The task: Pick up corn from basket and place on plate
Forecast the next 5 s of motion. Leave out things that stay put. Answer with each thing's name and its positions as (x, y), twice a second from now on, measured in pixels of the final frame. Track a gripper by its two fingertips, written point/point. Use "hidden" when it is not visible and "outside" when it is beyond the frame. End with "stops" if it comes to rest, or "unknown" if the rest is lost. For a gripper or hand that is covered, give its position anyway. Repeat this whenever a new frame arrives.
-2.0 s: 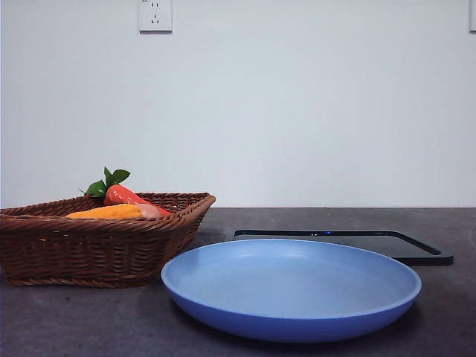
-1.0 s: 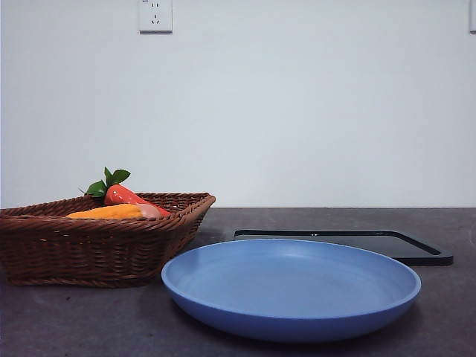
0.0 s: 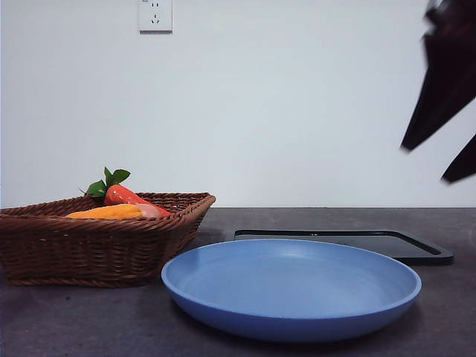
blue plate: (291, 290) (292, 291) (302, 281) (348, 191) (375, 139) (380, 129) (377, 128) (347, 162) (312, 180) (305, 176) (313, 173)
orange corn cob: (105, 222) (105, 222) (105, 222) (105, 222) (105, 222) (103, 223) (109, 212) (171, 141) (251, 125) (277, 157) (296, 158)
left gripper: outside outside outside (25, 125)/(75, 100) (56, 190)/(106, 184) (74, 227)/(120, 231) (87, 217)/(129, 224) (148, 146)/(192, 145) (224, 133)/(273, 127) (250, 165)/(301, 155) (254, 133)/(302, 112)
right gripper: (405, 149)/(445, 181) (371, 242)/(404, 263) (383, 267)/(395, 275) (429, 170)/(441, 179) (456, 119)/(468, 129) (461, 111)/(473, 120) (456, 110)/(468, 120) (424, 150)/(434, 157) (389, 176)/(398, 181) (382, 174)/(391, 178) (389, 174)/(398, 179)

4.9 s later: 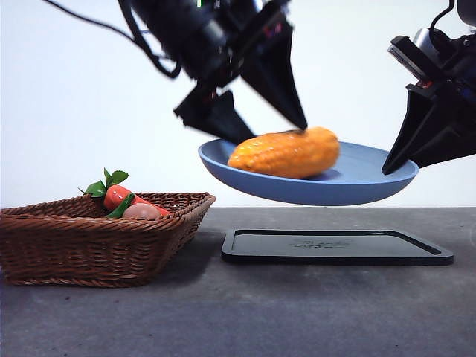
blue plate: (309, 171) (332, 181) (323, 206) (321, 229) (321, 233) stops
orange corn cob: (286, 154) (338, 176) (334, 203) (327, 221) stops
left gripper: (255, 146)/(305, 128) (252, 83)/(293, 51) (248, 58)/(287, 20) (246, 56)/(285, 17) (245, 56)/(285, 17) (247, 54)/(279, 23) (255, 45)/(261, 40) outside outside outside outside
right gripper: (385, 173)/(393, 177) (406, 179)/(414, 185) (388, 205)/(395, 210) (380, 228)/(390, 236) (388, 189)/(410, 204) (418, 70)/(438, 87) (426, 44)/(431, 48) (409, 35)/(415, 40) (392, 20)/(397, 25) (381, 5)/(386, 10) (379, 0)/(383, 4)

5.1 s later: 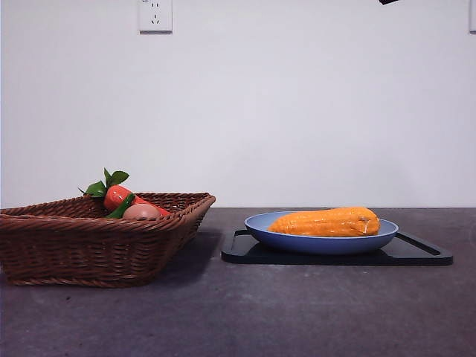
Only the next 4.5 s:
right gripper: (379, 0)/(383, 4) (380, 1)/(384, 4) (380, 1)/(384, 4) (388, 0)/(392, 4) (401, 0)/(405, 4) outside outside outside outside outside

